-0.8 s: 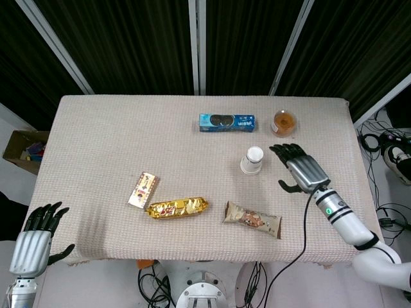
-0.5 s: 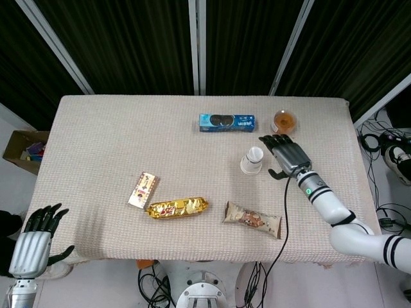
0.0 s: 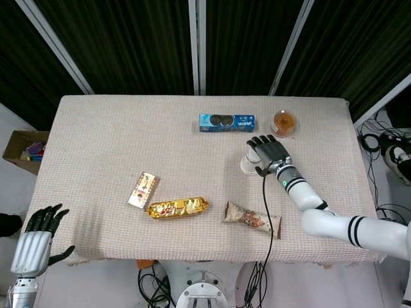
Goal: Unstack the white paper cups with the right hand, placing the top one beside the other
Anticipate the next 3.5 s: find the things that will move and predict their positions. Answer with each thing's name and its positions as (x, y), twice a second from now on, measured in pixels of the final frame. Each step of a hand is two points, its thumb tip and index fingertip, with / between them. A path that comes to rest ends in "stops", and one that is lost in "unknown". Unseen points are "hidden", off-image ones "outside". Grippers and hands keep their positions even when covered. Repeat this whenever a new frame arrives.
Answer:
white paper cup: (252, 160) (252, 160) (253, 157) (246, 150) (234, 154) (232, 161) stops
right robot hand: (256, 167)/(247, 142) (256, 165)/(249, 144) (258, 162)/(251, 142) (252, 156)/(245, 135) (240, 159)/(232, 139) (237, 165)/(230, 146) (242, 164)/(233, 141) (281, 169)/(275, 138)

